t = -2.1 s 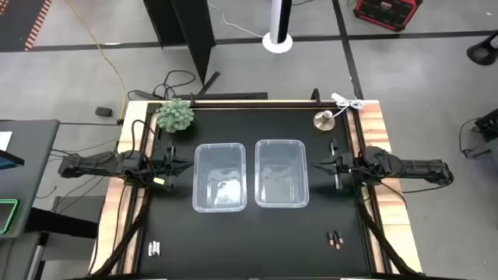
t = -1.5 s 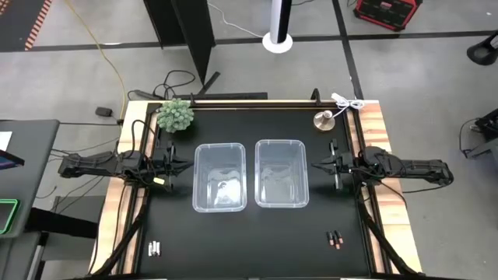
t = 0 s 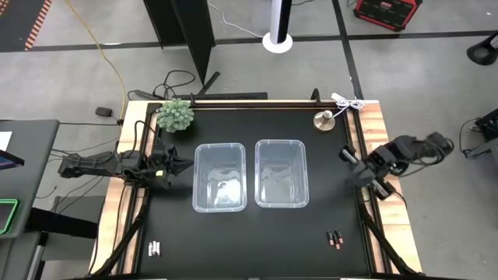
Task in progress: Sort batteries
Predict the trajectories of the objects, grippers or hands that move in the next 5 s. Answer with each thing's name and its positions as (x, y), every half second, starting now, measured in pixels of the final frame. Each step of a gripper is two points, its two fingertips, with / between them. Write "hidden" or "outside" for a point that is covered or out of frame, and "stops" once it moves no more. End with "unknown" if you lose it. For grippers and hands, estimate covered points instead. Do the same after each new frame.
black and copper battery: (336, 242) (336, 242) (336, 242) (336, 242) hidden hidden hidden (341, 259) stops
right gripper: (345, 180)/(346, 182) (328, 216)/(331, 219) (331, 231)/(337, 238) (334, 233)/(338, 242) (335, 234)/(339, 243) (336, 234)/(339, 243) (336, 235)/(339, 244) (337, 236)/(339, 243) (337, 237)/(339, 242) (334, 235)/(336, 239) (309, 221)/(311, 225)

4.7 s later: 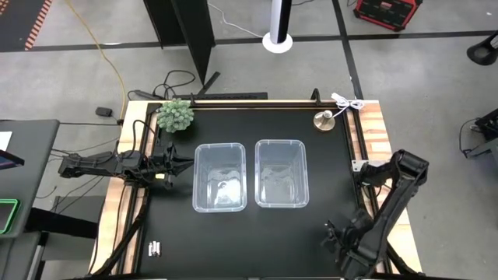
left gripper: (195, 162)/(195, 160) (195, 164)/(195, 163) (193, 165)/(193, 158) (201, 167)/(202, 158) (206, 179)/(207, 168) (199, 194)/(199, 184) (195, 202)/(196, 191) stops
right gripper: (330, 233)/(331, 237) (296, 213)/(297, 217) (286, 180)/(287, 184) (284, 166)/(285, 174) (291, 166)/(291, 181) (313, 181)/(312, 197) (330, 213)/(327, 228) (331, 231)/(331, 244) (329, 234)/(331, 243) stops

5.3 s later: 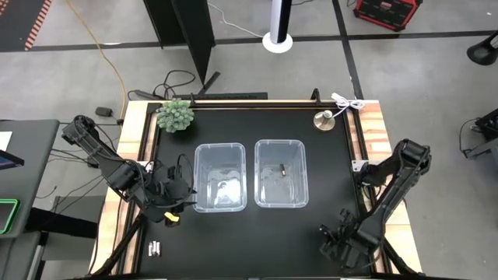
black and copper battery: hidden (326, 235) (319, 221) (288, 188) (281, 184) stops
right gripper: (328, 235)/(330, 240) (325, 233)/(325, 236) (318, 219)/(318, 222) (289, 181)/(288, 189) (290, 175)/(286, 191) (312, 216)/(313, 233) (337, 252)/(338, 267) (339, 255)/(340, 267) (339, 258)/(340, 265) (336, 257)/(336, 261) (323, 243)/(324, 248)

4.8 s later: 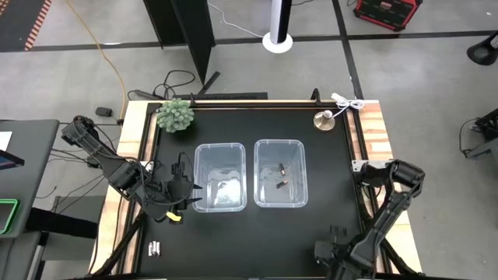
black and copper battery: hidden hidden hidden (284, 189) hidden (268, 172) (265, 170) stops
left gripper: (202, 199)/(202, 188) (202, 199)/(202, 188) (202, 199)/(202, 188) (200, 197)/(200, 186) (193, 200)/(192, 189) (181, 220)/(180, 210) (166, 243)/(164, 234) (161, 251)/(160, 241) stops
right gripper: (330, 254)/(331, 258) (312, 228)/(313, 233) (295, 203)/(295, 207) (282, 181)/(282, 186) (277, 166)/(275, 176) (271, 161)/(267, 178) stops

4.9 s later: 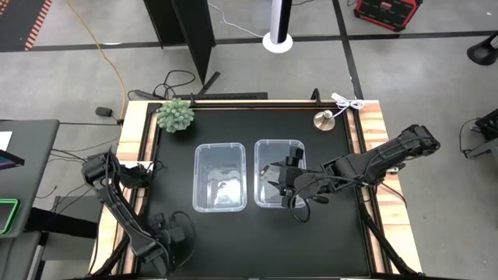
silver battery: hidden hidden hidden hidden hidden (216, 226) hidden hidden hidden (232, 162) (232, 162)
left gripper: (161, 252)/(160, 243) (160, 252)/(158, 245) (160, 250)/(158, 247) (177, 247)/(176, 243) (194, 244)/(194, 240) (216, 227)/(216, 222) (230, 173)/(229, 169) (232, 169)/(231, 159) (200, 203)/(198, 193) (167, 236)/(165, 227) (160, 243)/(158, 233)
right gripper: (270, 164)/(267, 181) (270, 164)/(267, 181) (270, 164)/(267, 181) (270, 164)/(267, 181) (269, 165)/(267, 182) (269, 166)/(267, 183) (268, 170)/(266, 187) (268, 176)/(267, 194) (269, 178)/(268, 196) (270, 180)/(268, 198) (266, 173)/(265, 191)

